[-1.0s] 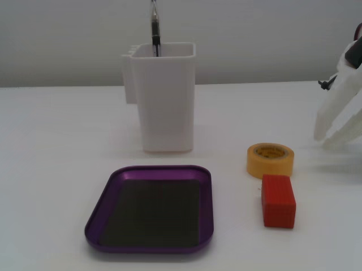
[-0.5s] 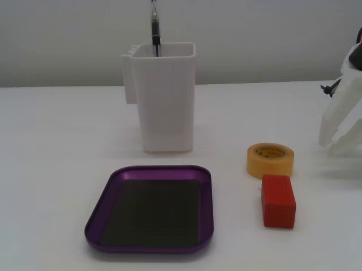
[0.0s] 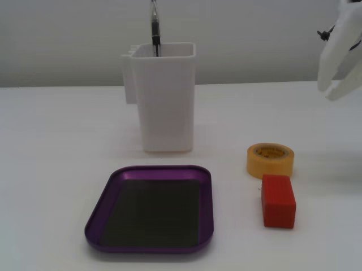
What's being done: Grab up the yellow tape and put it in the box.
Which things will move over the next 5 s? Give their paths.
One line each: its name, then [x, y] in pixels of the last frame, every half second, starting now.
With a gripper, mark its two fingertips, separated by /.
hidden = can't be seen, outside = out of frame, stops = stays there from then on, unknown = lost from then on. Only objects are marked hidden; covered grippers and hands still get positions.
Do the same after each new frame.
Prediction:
yellow tape roll: [270, 161] [270, 161] [270, 161] [270, 161] [274, 162] [285, 159] [304, 133] [291, 74] [197, 150] [152, 213] [150, 199]
white robot gripper: [322, 90]/[330, 99] [294, 122]/[330, 121] [281, 140]/[326, 140] [270, 154]/[321, 156] [274, 158]/[323, 160] [292, 161]/[328, 164] [320, 127]/[334, 129] [315, 70]/[329, 79] [218, 140]/[237, 146] [170, 203]/[188, 209] [165, 189]/[182, 196]

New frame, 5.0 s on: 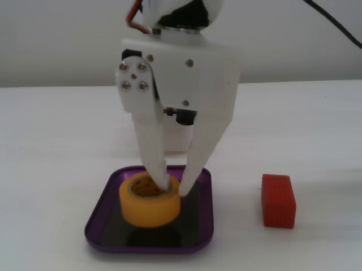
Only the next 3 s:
yellow tape roll: [150, 199] [158, 213] [160, 216] stops
white robot gripper: [165, 189]/[182, 196] [168, 196]/[191, 201] outside outside outside [318, 51]/[353, 84] [305, 134]/[343, 160]

